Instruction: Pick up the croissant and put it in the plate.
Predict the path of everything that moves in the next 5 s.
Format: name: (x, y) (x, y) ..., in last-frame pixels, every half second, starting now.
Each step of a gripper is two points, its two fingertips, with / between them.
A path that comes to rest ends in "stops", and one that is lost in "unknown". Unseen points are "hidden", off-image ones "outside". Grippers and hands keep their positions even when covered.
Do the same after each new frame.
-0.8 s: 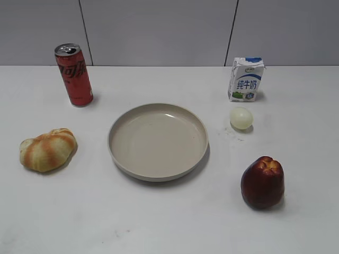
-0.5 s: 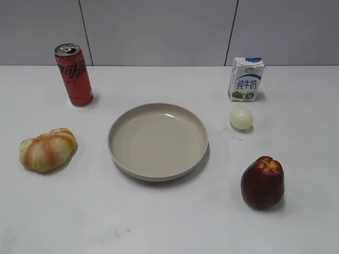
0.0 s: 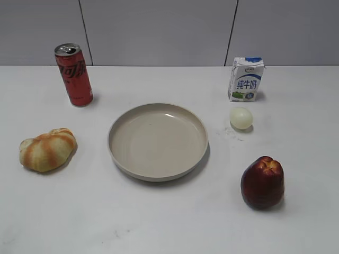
golden striped croissant: (48, 150) (48, 150) (48, 150) (48, 150) (48, 150) (48, 150) (52, 138) (96, 113) (165, 100) (166, 122) (168, 144)
robot's left gripper: outside outside outside (25, 108)/(46, 122) (60, 134)/(66, 156) (66, 143)/(71, 164) (68, 146)/(70, 155) (113, 93)/(115, 102) (182, 111)/(183, 122) (177, 127)/(182, 153) (172, 102)/(178, 132)

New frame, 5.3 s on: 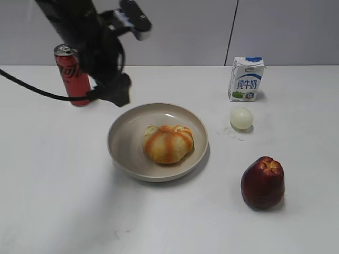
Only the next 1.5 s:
robot's left gripper: (111, 72)/(126, 96) outside/(15, 68) outside outside

